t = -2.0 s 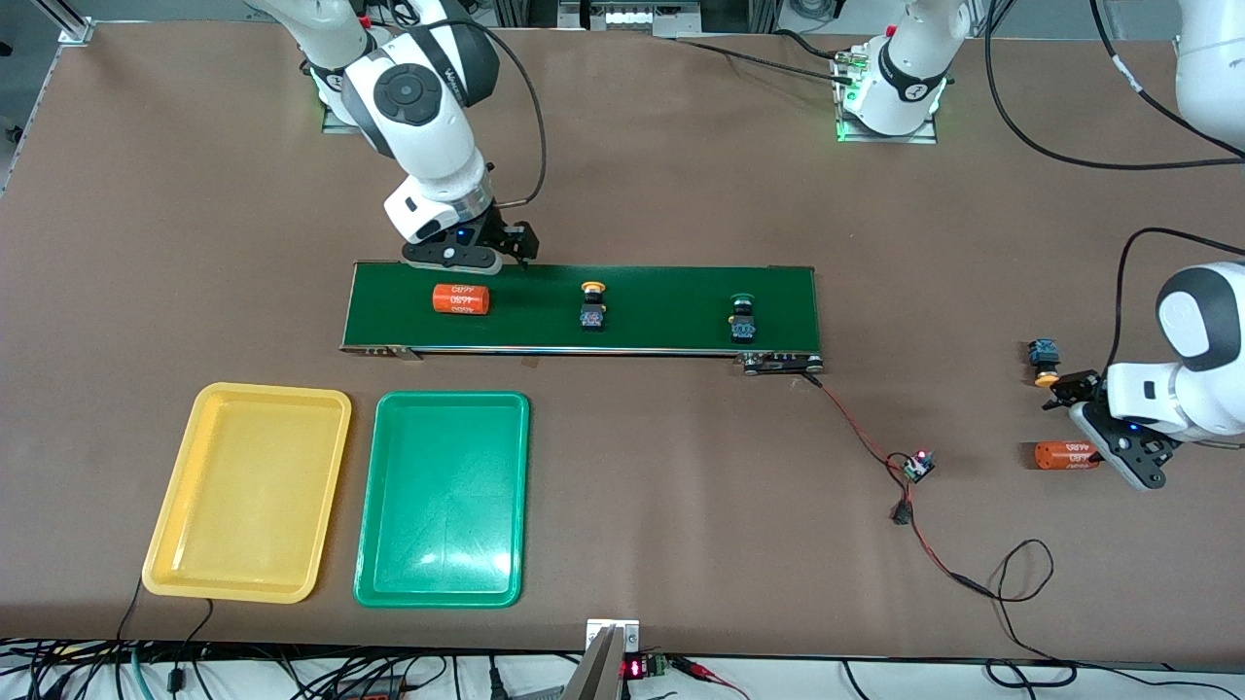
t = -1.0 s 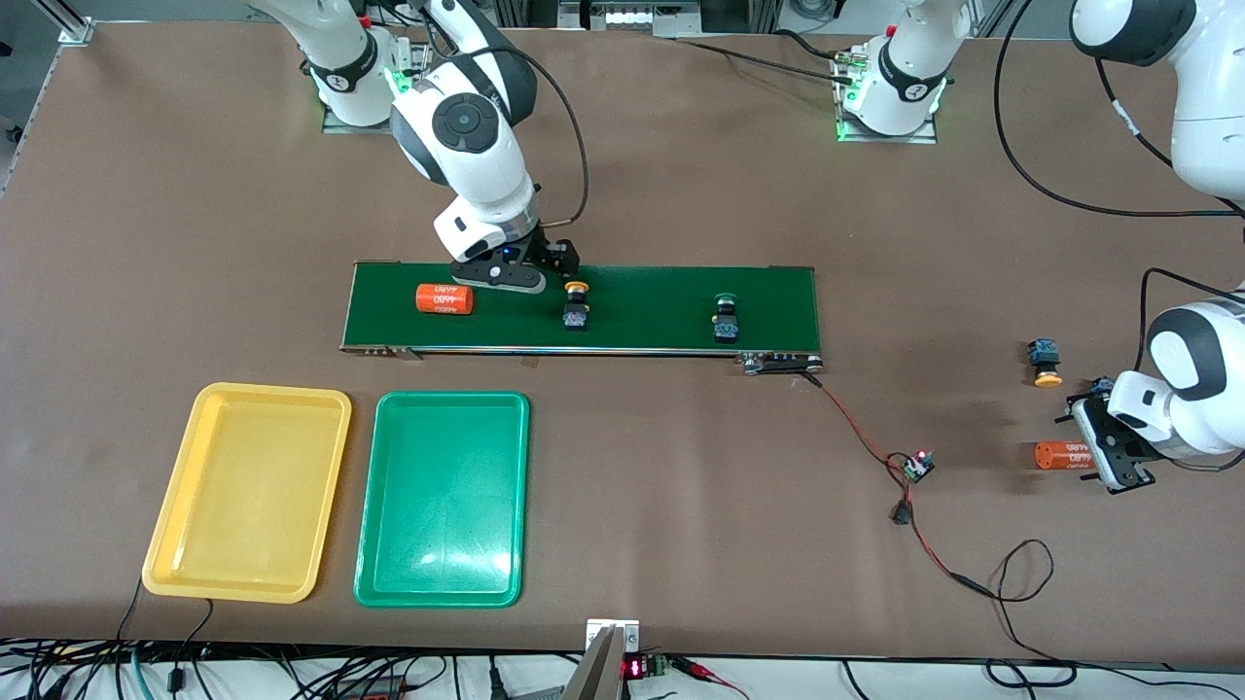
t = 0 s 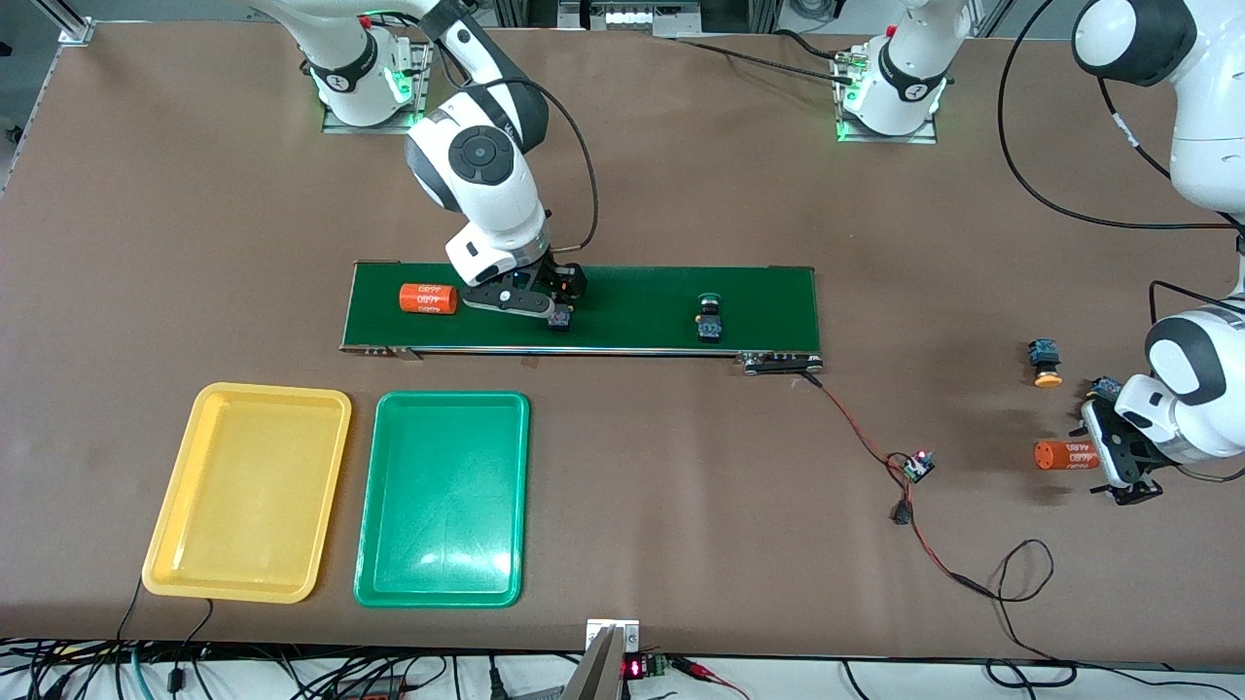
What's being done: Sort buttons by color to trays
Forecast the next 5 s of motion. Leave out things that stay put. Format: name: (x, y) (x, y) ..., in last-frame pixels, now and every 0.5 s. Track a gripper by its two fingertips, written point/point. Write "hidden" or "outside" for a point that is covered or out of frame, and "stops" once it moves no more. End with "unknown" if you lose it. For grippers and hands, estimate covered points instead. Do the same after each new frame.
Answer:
orange cylinder: (426, 297) (418, 297) (411, 297) (403, 297) (396, 297) (388, 297) (381, 297) (373, 297) (366, 297) (360, 297) (351, 297)
orange cylinder: (1064, 455) (1064, 455) (1066, 467) (1060, 453) (1007, 436) (954, 395) (892, 353) (822, 330) (797, 308) (793, 309) (785, 309)
yellow push button: (558, 305) (551, 305) (543, 305) (537, 305) (528, 306) (519, 309) (519, 309) (510, 308) (450, 311) (308, 337) (254, 376)
green push button: (708, 317) (700, 317) (693, 317) (685, 317) (676, 317) (668, 317) (661, 317) (654, 317) (646, 317) (638, 317) (631, 317)
robot's left gripper: (1074, 438)/(1094, 490) (1068, 441)/(1087, 492) (1066, 456)/(1076, 483) (1064, 443)/(1071, 472) (1008, 429)/(1008, 458) (961, 383)/(959, 412) (901, 343)/(902, 372) (816, 314)/(818, 342) (798, 297)/(799, 324) (792, 301)/(793, 328) (786, 300)/(786, 330)
robot's right gripper: (515, 293)/(568, 301) (518, 311)/(569, 320) (514, 317)/(566, 325) (514, 319)/(565, 326) (498, 328)/(546, 333) (499, 334)/(531, 337) (505, 335)/(525, 337) (503, 334)/(523, 336) (446, 332)/(469, 334) (306, 362)/(331, 360) (244, 401)/(270, 398)

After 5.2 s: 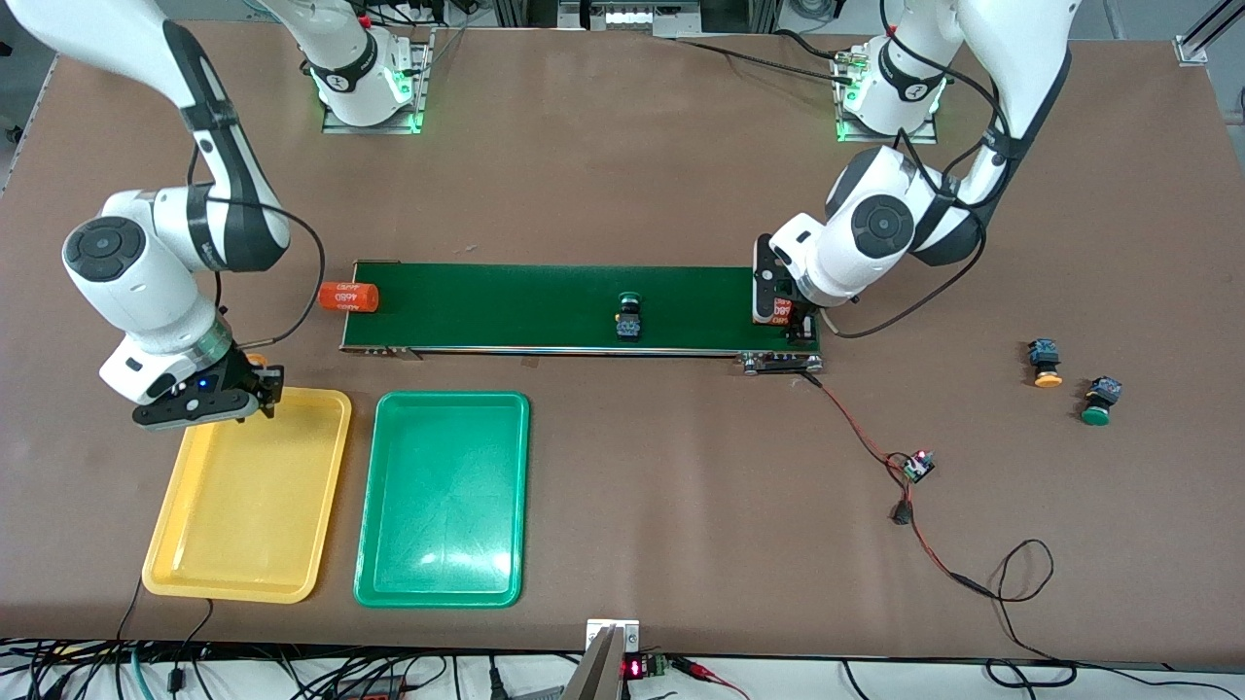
orange cylinder: (348, 297) (325, 307) (296, 307) (292, 307) (292, 307) (292, 307) hidden (292, 307) stops
orange cylinder: (782, 309) (772, 309) (765, 309) (757, 309) (749, 309) (741, 309) (734, 307) (726, 307) (718, 307) (711, 307) (703, 307)
yellow push button: (245, 389) (241, 420) (259, 432) (270, 432) stops
green push button: (628, 317) (621, 317) (613, 317) (605, 317) (597, 317) (590, 317) (582, 317) (574, 317) (567, 316) (559, 315) (552, 315)
robot's left gripper: (784, 292)/(784, 332) (836, 266)/(842, 322) (935, 301)/(956, 353) (996, 332)/(1029, 377) (1034, 348)/(1067, 397) (1017, 336)/(1061, 370) (1029, 338)/(1081, 352) (1023, 349)/(1071, 359) (1021, 350)/(1068, 360) (1030, 354)/(1050, 358) (1036, 350)/(1058, 357)
robot's right gripper: (243, 417)/(268, 413) (237, 450)/(260, 445) (250, 461)/(274, 456) (229, 465)/(283, 453) (249, 413)/(305, 410) (297, 358)/(353, 360) (339, 317)/(394, 320) (337, 285)/(393, 287) (340, 261)/(395, 262) (378, 259)/(430, 259) (409, 269)/(458, 272)

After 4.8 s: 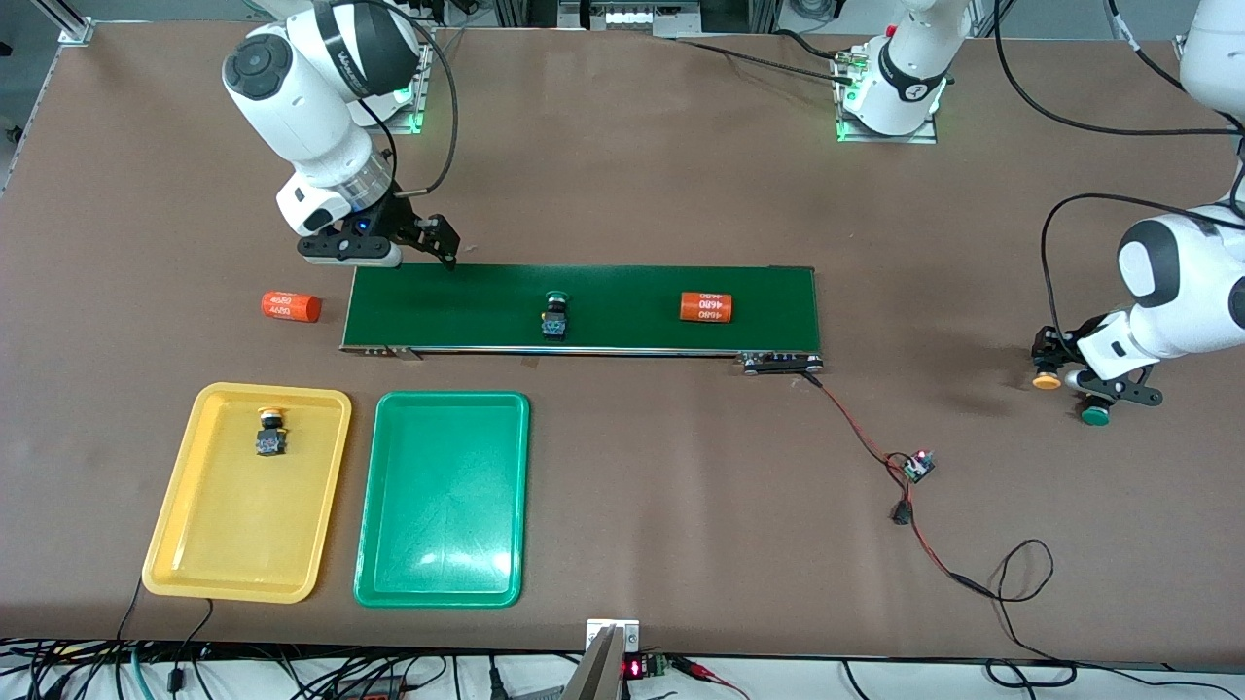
orange cylinder: (706, 307) (699, 307) (692, 307) (684, 307) (677, 307) (669, 307) (662, 307) (654, 306) (646, 305) (638, 305) (630, 305)
green push button: (554, 315) (547, 315) (540, 315) (532, 315) (525, 315) (517, 315) (510, 314) (502, 313) (494, 312) (486, 311) (478, 311)
yellow push button: (1047, 364) (1018, 357) (972, 345) (894, 312) (825, 299) (796, 304) (784, 312) (778, 314) (771, 313) (764, 313) (756, 313)
robot's left gripper: (1034, 353)/(1055, 359) (1005, 343)/(1029, 350) (968, 332)/(993, 340) (886, 301)/(909, 308) (815, 286)/(839, 290) (783, 291)/(805, 295) (775, 300)/(797, 303) (766, 300)/(801, 306) (863, 323)/(915, 321) (995, 354)/(1046, 346) (1069, 385)/(1122, 388)
robot's right gripper: (398, 264)/(449, 266) (427, 275)/(474, 279) (442, 273)/(489, 277) (438, 273)/(485, 279) (450, 275)/(498, 283) (468, 286)/(514, 295) (470, 294)/(516, 304) (464, 303)/(510, 313) (465, 309)/(511, 319) (461, 314)/(504, 323) (461, 320)/(494, 326)

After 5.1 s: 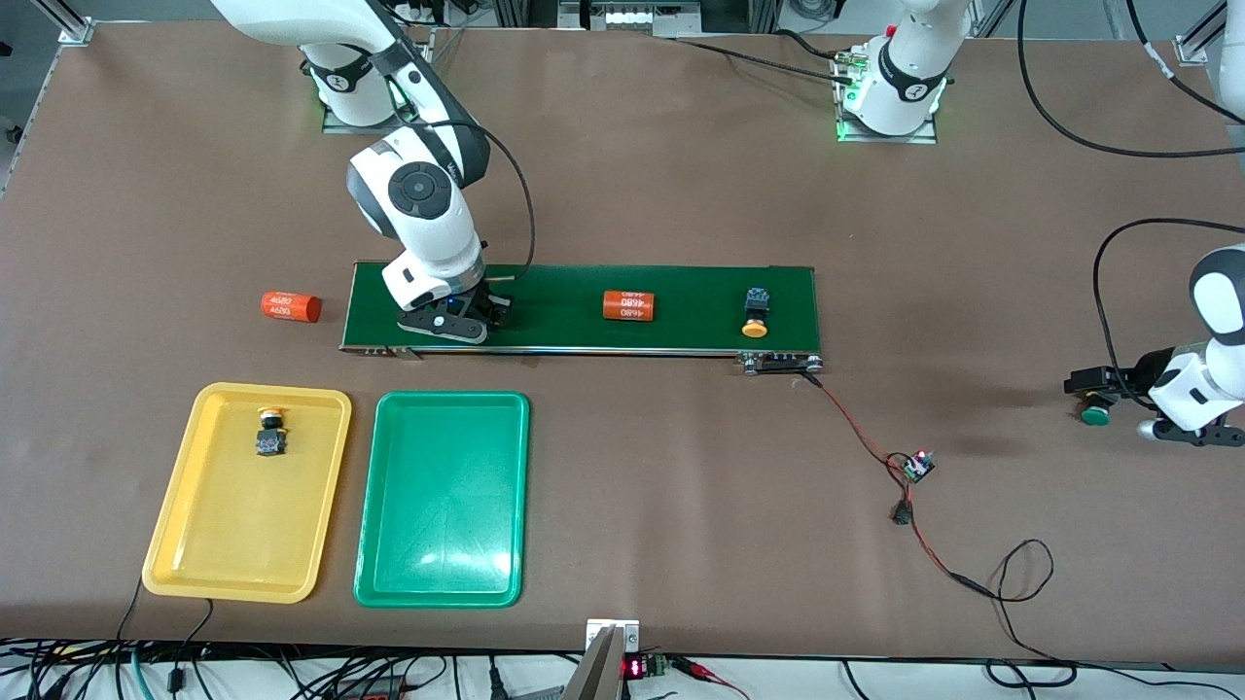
orange cylinder: (628, 305) (620, 304) (612, 303) (605, 303) (598, 303) (590, 303) (583, 301) (576, 301) (568, 301) (560, 301) (552, 301)
green push button: (477, 311) (471, 312) (449, 323) (431, 361) (427, 413) (435, 442) stops
yellow push button: (755, 313) (748, 313) (741, 313) (733, 313) (725, 313) (718, 313) (710, 311) (702, 311) (694, 311) (686, 311) (679, 311)
green push button: (1099, 401) (1099, 401) (1099, 401) (1099, 401) (1099, 401) (1099, 401) (1101, 400) (1095, 393) (1022, 380) (945, 354) (908, 334)
robot's left gripper: (1067, 388)/(1119, 393) (1074, 388)/(1122, 406) (1079, 388)/(1127, 416) (1088, 383)/(1135, 413) (1084, 379)/(1128, 409) (1079, 379)/(1119, 407) (1088, 391)/(1107, 405) (1089, 377)/(1109, 391) (1023, 362)/(1045, 374) (915, 332)/(937, 341) (899, 314)/(920, 323)
robot's right gripper: (461, 321)/(492, 327) (462, 325)/(484, 329) (436, 338)/(460, 341) (401, 369)/(428, 369) (412, 429)/(437, 427) (420, 457)/(443, 454) (415, 459)/(454, 454) (398, 453)/(452, 447) (361, 401)/(422, 402) (336, 350)/(399, 353) (294, 310)/(358, 313)

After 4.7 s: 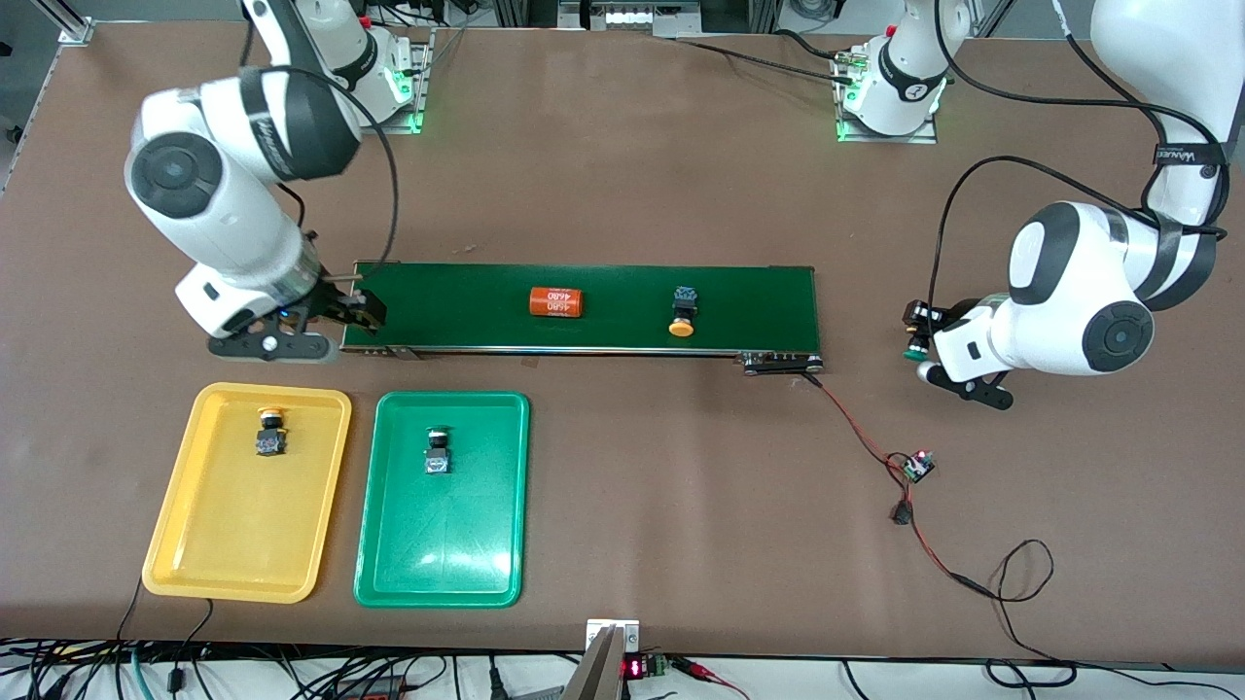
orange cylinder: (556, 301) (549, 301) (539, 301) (531, 301) (524, 301) (515, 301) (507, 301) (499, 301) (491, 301) (483, 301) (475, 301)
yellow push button: (683, 311) (675, 311) (667, 311) (660, 311) (651, 311) (643, 311) (635, 311) (625, 311) (617, 311) (609, 311) (601, 311)
green push button: (920, 338) (897, 331) (883, 325) (866, 319) (821, 310) (796, 313) (787, 315) (780, 317) (774, 317) (768, 317) (761, 317)
robot's left gripper: (908, 319)/(929, 328) (888, 313)/(909, 321) (873, 308)/(893, 316) (853, 303)/(873, 311) (806, 298)/(828, 305) (787, 306)/(808, 312) (778, 311)/(799, 316) (771, 305)/(792, 311) (765, 298)/(798, 307) (780, 277)/(834, 294) (883, 314)/(944, 324)
robot's right gripper: (307, 329)/(371, 332) (302, 300)/(364, 304) (305, 295)/(366, 299) (305, 292)/(366, 297) (305, 292)/(366, 296) (305, 292)/(366, 296) (305, 292)/(366, 296) (305, 291)/(366, 296) (306, 291)/(367, 296) (320, 287)/(378, 293) (330, 288)/(387, 295)

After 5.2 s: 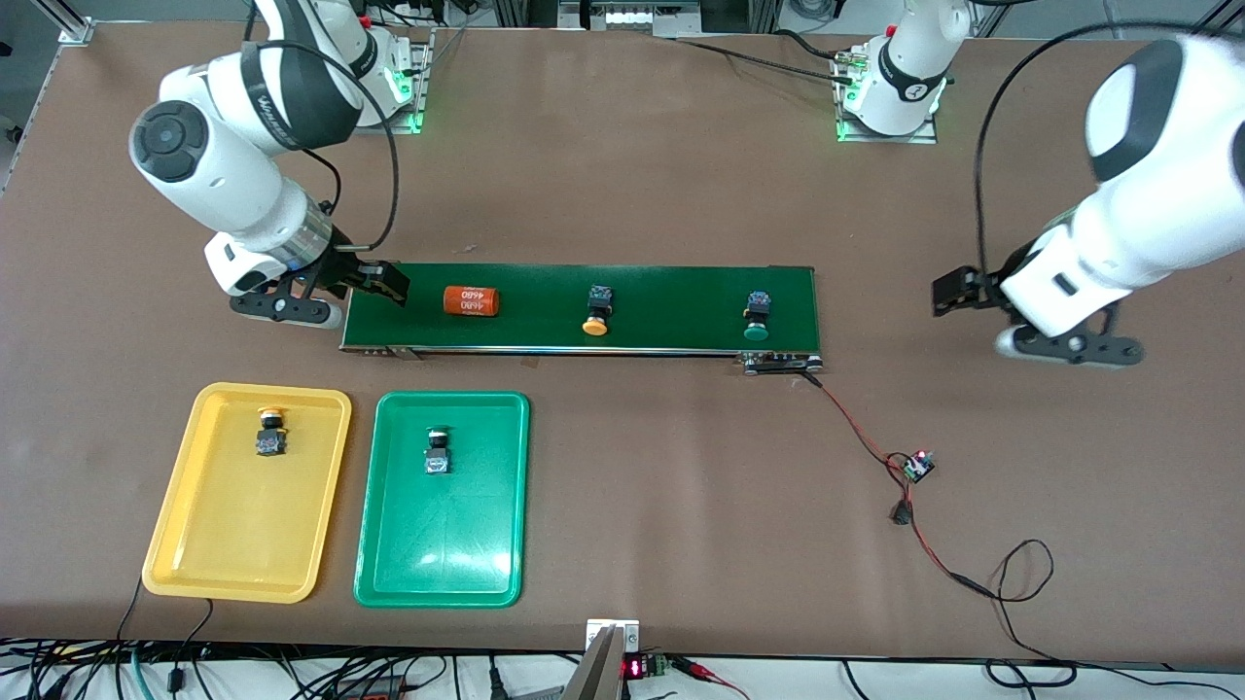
orange cylinder: (471, 301) (462, 301) (454, 301) (445, 301) (436, 300) (428, 299) (419, 299) (410, 299) (402, 299) (394, 299) (387, 299)
yellow push button: (597, 311) (588, 311) (580, 311) (571, 311) (563, 311) (554, 311) (546, 311) (538, 311) (528, 309) (521, 309) (514, 309)
green push button: (757, 317) (748, 317) (740, 317) (731, 317) (722, 317) (714, 316) (706, 315) (697, 315) (688, 315) (680, 315) (673, 315)
robot's left gripper: (940, 307)/(1009, 315) (1034, 285)/(1110, 283) (1070, 253)/(1150, 248) (1066, 256)/(1145, 253) (1078, 263)/(1159, 261) stops
robot's right gripper: (346, 294)/(401, 302) (356, 282)/(409, 290) (382, 267)/(432, 274) (417, 277)/(465, 285) (434, 279)/(484, 287) (442, 279)/(492, 288) (470, 281)/(519, 291) (483, 288)/(532, 299) (484, 295)/(534, 304) stops

